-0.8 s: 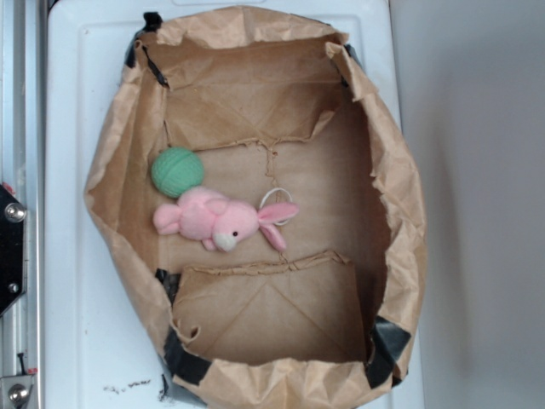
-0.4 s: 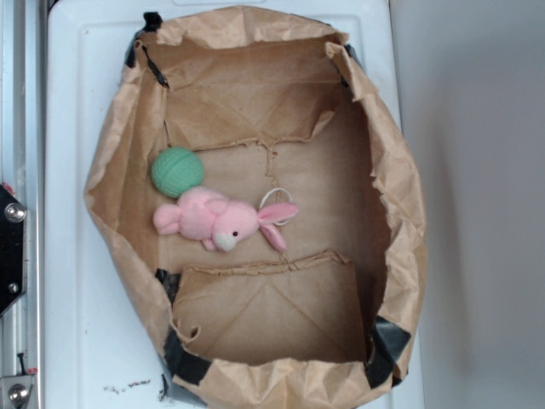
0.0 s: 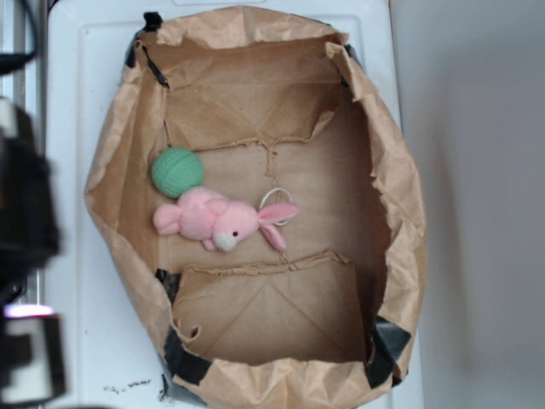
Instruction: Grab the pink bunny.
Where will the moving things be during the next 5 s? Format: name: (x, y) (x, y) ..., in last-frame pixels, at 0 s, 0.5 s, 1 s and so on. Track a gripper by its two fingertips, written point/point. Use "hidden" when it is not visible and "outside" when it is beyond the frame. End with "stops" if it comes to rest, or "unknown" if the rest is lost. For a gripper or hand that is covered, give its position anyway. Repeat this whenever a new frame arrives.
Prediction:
black robot gripper: outside outside (249, 155)/(242, 258) (244, 156)/(238, 257) (236, 164)/(231, 258) (234, 175)/(230, 258) (253, 185)/(248, 251) (253, 193)/(249, 236) (253, 196)/(251, 222) (254, 177)/(250, 237) (255, 167)/(250, 251)

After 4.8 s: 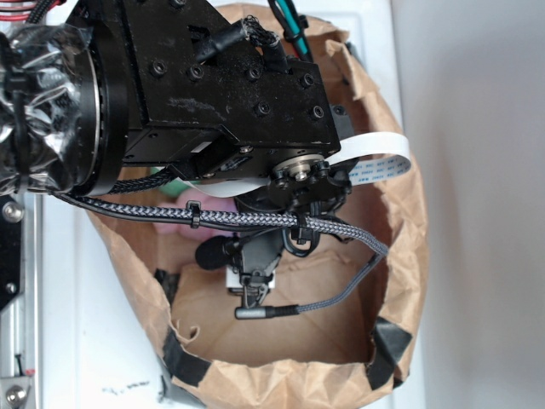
pink plush bunny: (220, 219) (220, 219) (220, 219) (220, 219) (220, 219) (220, 219) (220, 219) (213, 225) (213, 226) (215, 226) (230, 224)
black robot gripper: (255, 162)/(249, 258) (255, 175)/(251, 241) (256, 189)/(254, 225) (258, 194)/(256, 217) (258, 187)/(255, 226) (250, 168)/(245, 253) (238, 172)/(233, 254) (214, 185)/(210, 258) (212, 199)/(208, 249) (215, 211)/(211, 239) (232, 208)/(230, 236)

